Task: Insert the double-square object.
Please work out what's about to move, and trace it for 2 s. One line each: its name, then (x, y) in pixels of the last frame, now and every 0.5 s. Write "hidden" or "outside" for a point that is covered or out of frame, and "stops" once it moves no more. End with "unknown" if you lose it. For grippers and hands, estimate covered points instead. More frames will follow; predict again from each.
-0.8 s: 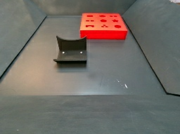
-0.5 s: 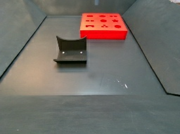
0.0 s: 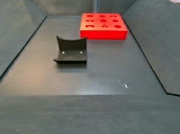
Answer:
blue-gray double-square peg: (96, 5) (93, 6) (92, 7) (92, 8) (92, 10)

